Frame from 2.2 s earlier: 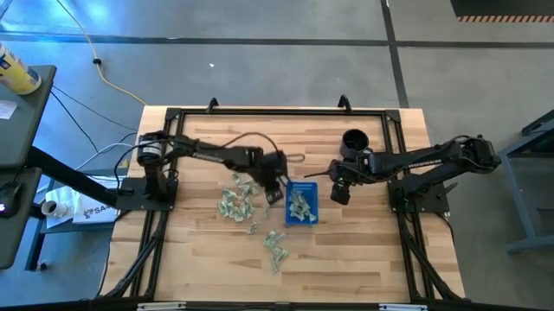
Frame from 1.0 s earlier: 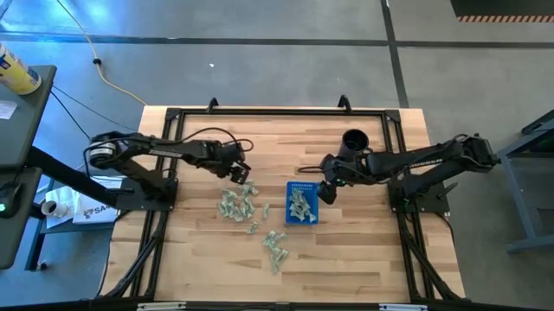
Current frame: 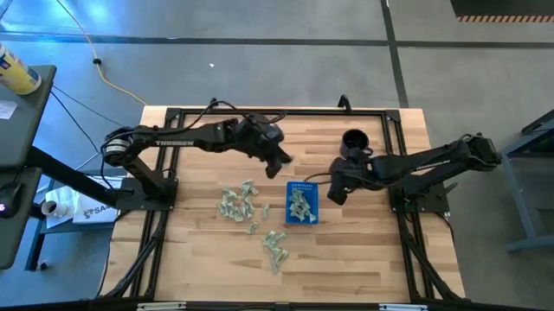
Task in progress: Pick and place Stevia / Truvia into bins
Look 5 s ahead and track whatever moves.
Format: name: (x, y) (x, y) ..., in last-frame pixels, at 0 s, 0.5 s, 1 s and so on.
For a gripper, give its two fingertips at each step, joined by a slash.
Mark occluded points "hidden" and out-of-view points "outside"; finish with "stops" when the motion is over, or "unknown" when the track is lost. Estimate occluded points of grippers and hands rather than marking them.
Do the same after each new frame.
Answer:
blue plastic bin: (302, 203) (302, 203) (302, 203) (302, 203) (302, 203) (302, 203) (302, 203) (302, 203) (297, 201) (289, 197) (281, 194)
green sweetener packet: (288, 161) (292, 176) (296, 191) (297, 194) (297, 194) (297, 194) (297, 194) hidden hidden hidden (278, 187)
green sweetener packet: (266, 211) (266, 211) (266, 211) (266, 211) hidden hidden hidden (300, 206) (296, 204) (289, 200) (281, 197)
robot's left gripper: (292, 160)/(292, 161) (303, 198)/(303, 201) (264, 170)/(264, 185) (254, 200)/(256, 211) (260, 208)/(270, 214) (265, 207)/(271, 211) (272, 185)/(273, 186) (300, 199)/(300, 201) (285, 186)/(289, 197) (239, 193)/(245, 202) (221, 195)/(227, 203)
robot's right gripper: (329, 182)/(338, 168) (343, 178)/(354, 166) (342, 180)/(352, 167) (337, 190)/(346, 177) (341, 180)/(349, 166) (341, 176)/(348, 162) (340, 174)/(348, 160) (344, 181)/(350, 166) (336, 196)/(339, 179) (325, 222)/(324, 206) (297, 192)/(301, 178)

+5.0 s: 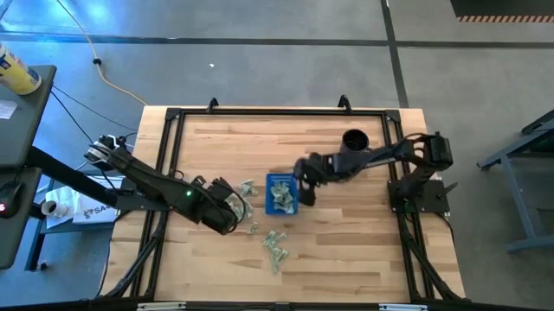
green sweetener packet: (248, 186) (248, 186) (248, 186) (249, 186) (249, 186) hidden hidden (274, 188) (274, 188) hidden hidden
robot's left gripper: (221, 195)/(227, 203) (220, 198)/(225, 205) (239, 175)/(244, 181) (246, 181)/(251, 187) (247, 177)/(247, 178) (276, 173)/(277, 175) (278, 183)/(283, 195) (236, 198)/(243, 211) (207, 213)/(214, 223) (197, 212)/(204, 221) (204, 205)/(211, 214)
robot's right gripper: (297, 192)/(301, 178) (308, 204)/(311, 188) (315, 224)/(322, 209) (317, 220)/(325, 205) (312, 211)/(320, 196) (322, 183)/(333, 169) (327, 204)/(334, 189) (309, 238)/(305, 221) (286, 248)/(283, 232) (284, 237)/(283, 234) (270, 201)/(270, 201)

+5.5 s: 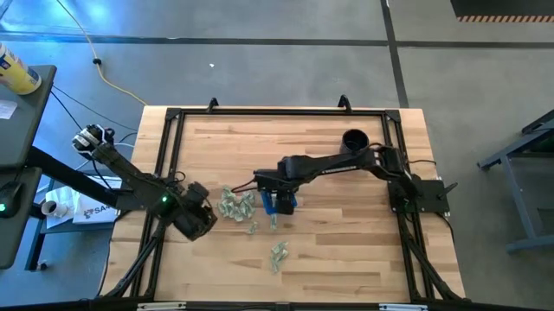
green sweetener packet: (280, 248) (280, 248) (280, 248) (280, 248) hidden hidden hidden (273, 194) stops
robot's left gripper: (204, 202)/(212, 210) (224, 181)/(231, 191) (245, 194)/(246, 207) (239, 197)/(240, 209) (239, 196)/(240, 208) (239, 196)/(240, 208) (237, 196)/(239, 208) (240, 205)/(241, 217) (265, 208)/(272, 215) (268, 222)/(281, 229) (267, 217)/(277, 222)
robot's right gripper: (283, 194)/(284, 186) (294, 204)/(292, 186) (305, 234)/(302, 216) (286, 246)/(281, 229) (285, 251)/(280, 237) (282, 245)/(281, 240) (274, 191)/(274, 191) (288, 200)/(291, 188) (327, 202)/(331, 186) (338, 198)/(343, 183) (337, 197)/(342, 181)

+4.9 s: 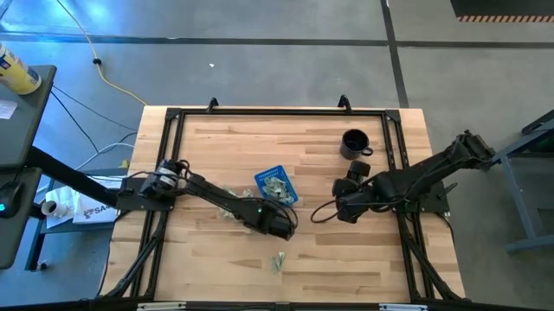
robot's left gripper: (266, 218)/(279, 223) (265, 232)/(266, 233) (274, 195)/(275, 197) (272, 197)/(280, 205) (261, 249)/(272, 256) (232, 232)/(245, 238) (219, 207)/(230, 212) (206, 200)/(216, 204) (202, 198)/(212, 202) (207, 196)/(216, 198) (221, 194)/(230, 196)
robot's right gripper: (337, 197)/(341, 181) (337, 196)/(341, 180) (338, 199)/(342, 183) (337, 209)/(340, 193) (323, 226)/(322, 209) (302, 261)/(292, 245) (285, 274)/(274, 261) (283, 263)/(274, 253) (280, 253)/(280, 252) (278, 212)/(278, 211) (280, 188)/(280, 178)

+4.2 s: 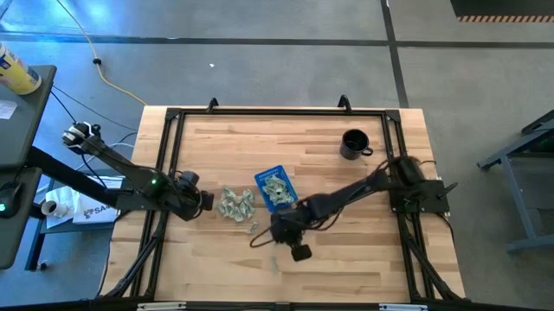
robot's left gripper: (204, 197)/(214, 199) (208, 193)/(218, 194) (221, 197)/(231, 199) (224, 196)/(232, 198) (239, 198)/(239, 198) (262, 177)/(263, 178) (256, 186)/(264, 194) (214, 186)/(225, 190) (226, 183)/(228, 194) (230, 182)/(226, 193) (226, 189)/(223, 194)
robot's right gripper: (282, 245)/(282, 245) (276, 188)/(276, 187) (284, 193)/(284, 178) (284, 196)/(284, 181) (288, 195)/(289, 178) (312, 181)/(316, 164) (321, 190)/(324, 173) (324, 203)/(326, 187) (321, 202)/(324, 186) (320, 201)/(324, 185) (322, 206)/(326, 190)

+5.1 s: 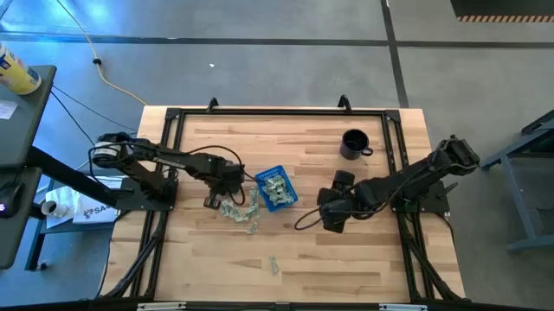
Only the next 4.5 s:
green sweetener packet: (274, 265) (274, 265) (274, 265) (274, 265) hidden hidden hidden hidden hidden (276, 195)
green sweetener packet: hidden (261, 190) (274, 192) (274, 191) (274, 190) (274, 190) (274, 190) hidden (274, 190) (274, 190)
robot's left gripper: (225, 188)/(224, 190) (271, 180)/(271, 182) (270, 175)/(272, 182) (229, 187)/(229, 197) (215, 185)/(215, 195) (217, 189)/(219, 198) (217, 189)/(221, 197) (215, 195)/(220, 203) (216, 203)/(218, 212) (217, 201)/(215, 210)
robot's right gripper: (325, 208)/(328, 192) (341, 220)/(343, 204) (338, 223)/(341, 207) (298, 244)/(301, 227) (277, 265)/(284, 251) (272, 268)/(280, 257) (284, 256)/(285, 255) (280, 199)/(281, 197) (282, 198)/(285, 183) (296, 211)/(297, 193)

